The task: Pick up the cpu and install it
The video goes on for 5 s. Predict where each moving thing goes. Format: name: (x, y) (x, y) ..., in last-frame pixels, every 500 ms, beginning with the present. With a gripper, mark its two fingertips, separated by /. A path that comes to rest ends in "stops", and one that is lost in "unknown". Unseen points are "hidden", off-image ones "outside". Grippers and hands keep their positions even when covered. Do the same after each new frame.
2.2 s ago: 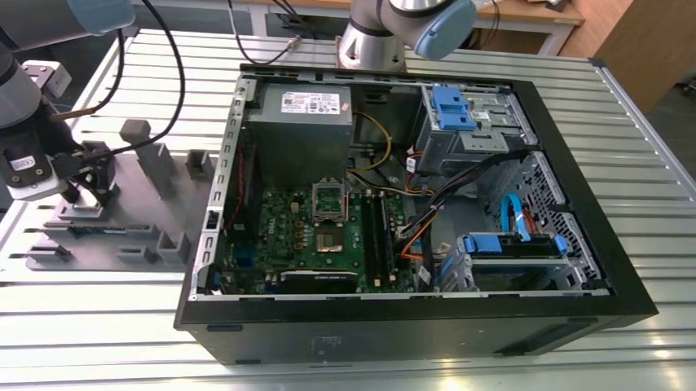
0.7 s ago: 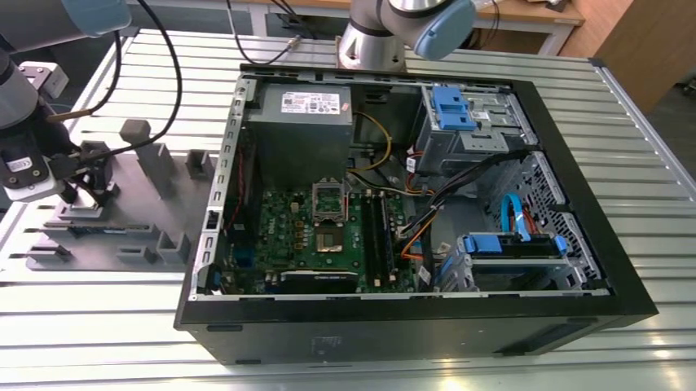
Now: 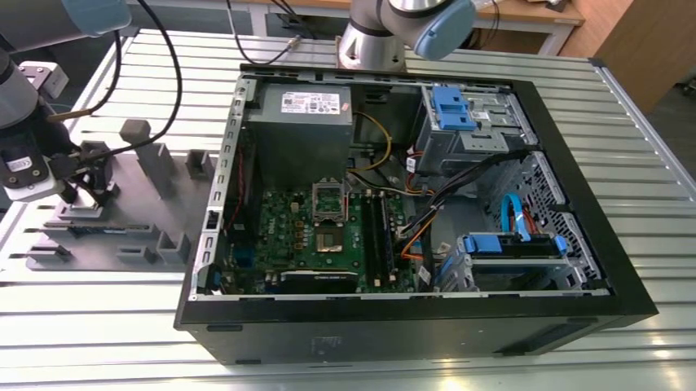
square silver CPU: (84, 199) (82, 197) (79, 194) (78, 193) (78, 193) (78, 193) (78, 192) stops
gripper: (108, 209)/(82, 209) (106, 207)/(80, 206) (104, 204)/(78, 204) (104, 203)/(77, 203) (104, 203)/(77, 203) (104, 203)/(77, 203) (102, 202)/(76, 201) (101, 200)/(74, 200) stops

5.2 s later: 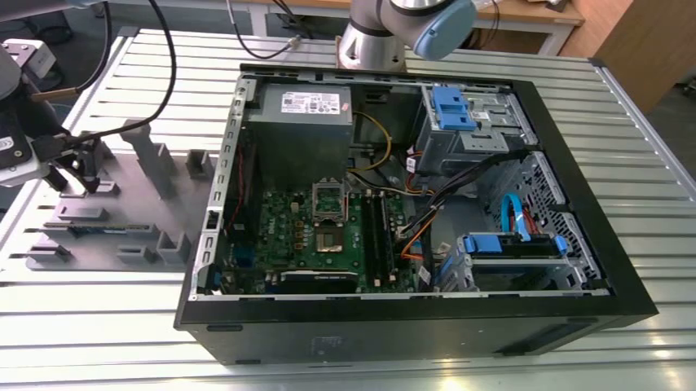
square silver CPU: (74, 188) (73, 187) (71, 185) (70, 184) (68, 182) (68, 181) (67, 179) (65, 177) (64, 175) (62, 173) (60, 170)
gripper: (99, 197)/(72, 197) (98, 196)/(71, 196) (97, 195)/(69, 195) (96, 194)/(68, 193) (94, 192)/(66, 192) (93, 191)/(65, 191) (92, 190)/(64, 189) (90, 188)/(62, 187) (89, 186)/(61, 186) stops

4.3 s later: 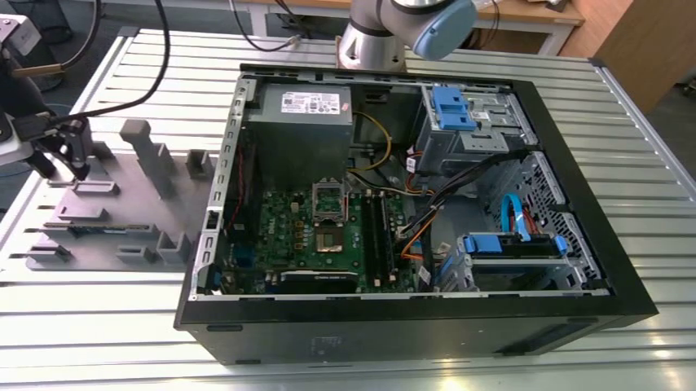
square silver CPU: (63, 174) (61, 171) (59, 169) (57, 166) (53, 162) (49, 158) (45, 153) (41, 149) (37, 145) (34, 141) (30, 136)
gripper: (88, 185)/(60, 184) (87, 183)/(58, 183) (85, 181)/(56, 180) (82, 177)/(53, 177) (79, 173)/(50, 173) (75, 169)/(45, 168) (72, 164)/(41, 164) (68, 160)/(37, 160) (65, 157)/(33, 156) (62, 153)/(30, 152) (58, 148)/(25, 147)

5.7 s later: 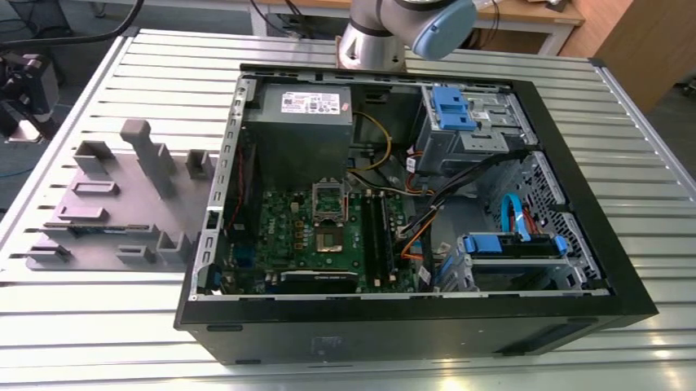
square silver CPU: (26, 133) (23, 130) (21, 127) (18, 124) (16, 121) (14, 118) (12, 115) stops
gripper: (55, 144)/(22, 144) (53, 142)/(20, 141) (51, 139)/(18, 139) (49, 137)/(15, 136) (46, 134)/(12, 133) (44, 131)/(9, 130) (41, 128)/(7, 127) stops

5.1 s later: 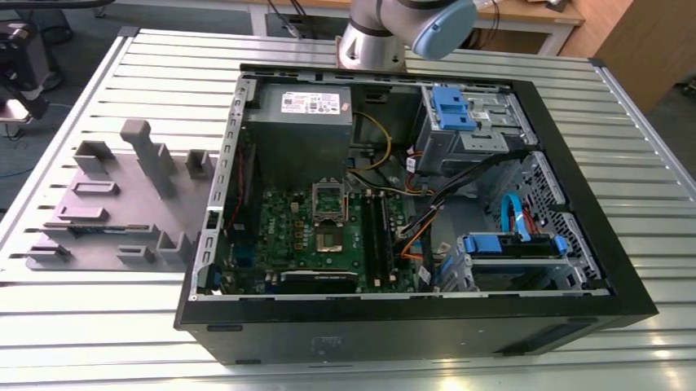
square silver CPU: (14, 112) (18, 112) (22, 112) (26, 112) (30, 112) (35, 112) (41, 113) (47, 113) (55, 113) (66, 114) (75, 114)
gripper: (44, 125)/(9, 124) (48, 125)/(13, 124) (52, 125)/(17, 124) (56, 125)/(21, 124) (59, 125)/(25, 124) (63, 125)/(29, 124) (69, 125)/(35, 124) (75, 125)/(41, 125) (83, 126)/(48, 125) (93, 126)/(58, 125) (104, 127)/(70, 126)

